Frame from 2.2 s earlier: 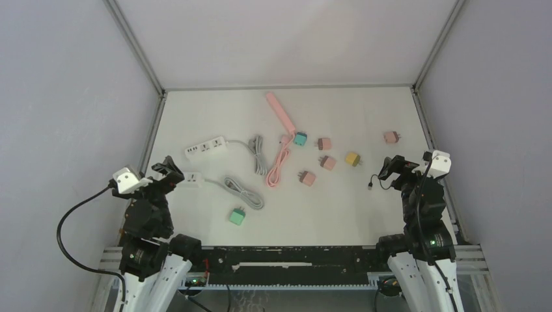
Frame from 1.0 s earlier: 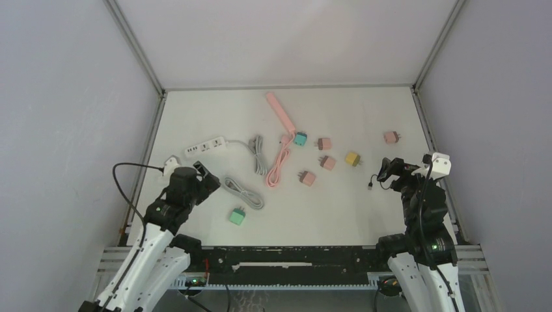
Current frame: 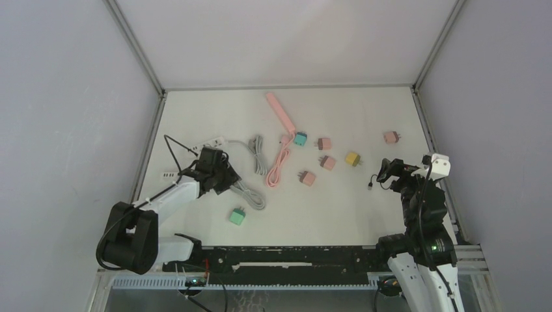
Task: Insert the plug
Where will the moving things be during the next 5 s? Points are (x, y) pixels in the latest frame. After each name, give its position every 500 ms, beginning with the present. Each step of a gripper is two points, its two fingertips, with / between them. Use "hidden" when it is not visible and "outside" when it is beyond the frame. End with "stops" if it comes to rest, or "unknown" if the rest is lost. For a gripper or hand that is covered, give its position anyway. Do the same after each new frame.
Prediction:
white power strip: (182, 178) (206, 180) hidden hidden (237, 183) (239, 182) (245, 182) (261, 186) (274, 190) (270, 193) (267, 196)
pink plug adapter: (307, 178) (307, 178) (307, 178) (307, 178) (307, 178) hidden hidden hidden (324, 173) (323, 171) (321, 169)
robot's left gripper: (230, 186)/(240, 178) (257, 189)/(264, 184) (285, 191)/(293, 185) (260, 175)/(278, 166) (215, 172)/(235, 160) (213, 178)/(232, 167) (223, 180)/(236, 173) (246, 189)/(258, 186) (241, 188)/(260, 187) (259, 176)/(277, 185) (265, 185)/(278, 193)
robot's right gripper: (384, 159)/(412, 166) (384, 159)/(412, 165) (376, 157)/(404, 160) (351, 161)/(376, 159) (303, 198)/(324, 185) (298, 213)/(317, 199) (310, 202)/(331, 193) (330, 184)/(353, 183) (330, 191)/(352, 194) (329, 197)/(350, 203) (328, 186)/(347, 192)

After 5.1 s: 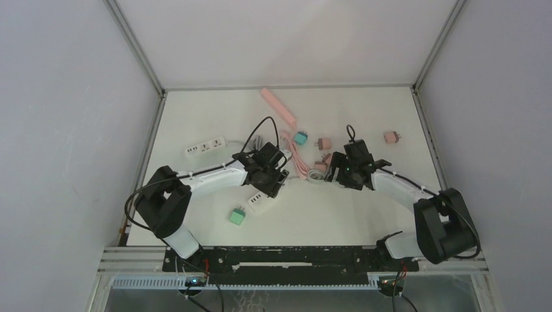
green plug adapter: (237, 216) (237, 216) (237, 217) (237, 217) (240, 218) (244, 218) (249, 207) (259, 189) (267, 173) (272, 163) (277, 156)
white power strip: (266, 196) (277, 207) stops
pink plug adapter: (324, 144) (317, 133) stops
pink plug adapter: (329, 159) (323, 147) stops
pink plug adapter: (321, 168) (312, 156) (313, 156) (313, 155) (313, 155) (313, 155) (313, 155) (313, 155) (313, 155) hidden hidden
robot's left gripper: (265, 188)/(277, 195) (271, 195)/(286, 201) (248, 189)/(270, 193) (228, 210)/(251, 211) (235, 212)/(248, 213) (240, 213)/(251, 214) (244, 204)/(254, 202) (256, 186)/(263, 180) (265, 172)/(268, 164) (271, 163)/(272, 154) (276, 157)/(275, 147)
robot's right gripper: (326, 179)/(345, 184) (317, 156)/(336, 159) (313, 160)/(334, 159) (309, 184)/(330, 179) (309, 190)/(331, 184) (309, 191)/(331, 185) (298, 191)/(319, 181) (291, 181)/(312, 168) (283, 178)/(302, 161) (275, 171)/(290, 157) (272, 162)/(287, 152)

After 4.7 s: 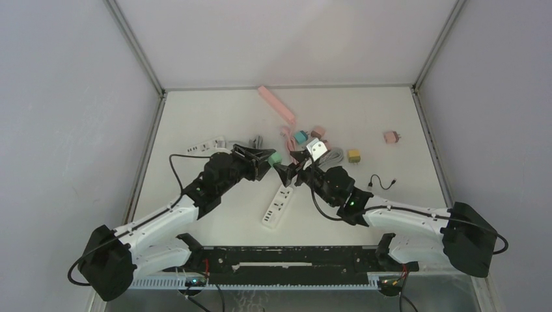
green plug adapter: (274, 159) (278, 154) (284, 156) (291, 163) (300, 170) (315, 177) (321, 178) (318, 185) (313, 193) (311, 197) (310, 199)
white power strip: (278, 206) (278, 206) (278, 206) (278, 206) (278, 206) (278, 206) (289, 212) (301, 215) stops
robot's left gripper: (273, 160)/(273, 151) (277, 156)/(276, 147) (278, 157)/(277, 148) (254, 180)/(265, 166) (249, 203)/(267, 198) (263, 210)/(274, 208) (288, 206)/(295, 204) (292, 201)/(300, 199) (292, 203)/(298, 201) (296, 201)/(300, 200) (297, 200)/(301, 199)
robot's right gripper: (273, 164)/(289, 153) (272, 159)/(285, 151) (275, 158)/(281, 154) (284, 166)/(290, 162) (302, 176)/(308, 174) (314, 181)/(321, 180) (321, 176)/(327, 176) (316, 187)/(323, 187) (309, 193)/(316, 193) (308, 198)/(314, 198) (306, 196)/(313, 196)

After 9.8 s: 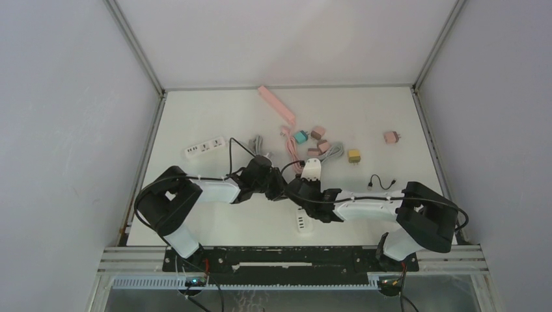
robot's right gripper: (301, 193)/(308, 192) (298, 191)/(305, 190) (294, 202)/(309, 199) (295, 194)/(313, 192) (293, 190)/(310, 188) (302, 192)/(308, 191) (301, 193)/(308, 192) (303, 194)/(309, 193) (305, 192)/(311, 191) (304, 195)/(310, 193) (304, 196)/(310, 195)

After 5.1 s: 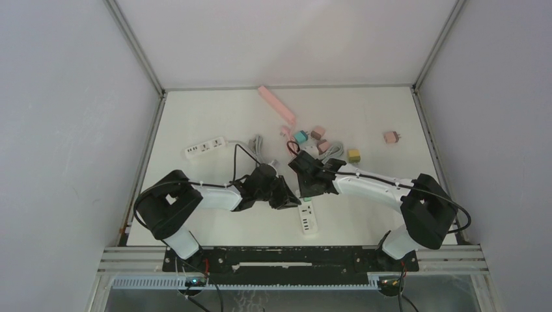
green plug adapter: (307, 196) (306, 196) hidden hidden hidden hidden hidden (269, 178) stops
white power strip: (306, 214) (306, 214) (306, 214) (304, 213) (298, 210) (279, 196) stops
pink plug adapter: hidden hidden (313, 153) (313, 153) (312, 153) (302, 147) (296, 142) hidden (295, 142) stops
robot's left gripper: (298, 204)/(300, 203) (298, 204)/(300, 203) (283, 202)/(294, 198) (239, 187)/(259, 178) (191, 155)/(217, 147) (171, 159)/(197, 148) (169, 160)/(195, 150) (169, 162)/(195, 153) (166, 166)/(193, 157) (167, 165)/(193, 158) (170, 165)/(197, 159)
robot's right gripper: (304, 196)/(310, 195) (298, 199)/(316, 196) (296, 204)/(320, 199) (294, 215)/(317, 208) (295, 210)/(307, 205) (274, 197)/(284, 189) (273, 200)/(286, 186) (281, 171)/(300, 158) (327, 145)/(349, 142) (341, 149)/(362, 150) (343, 154)/(360, 155)

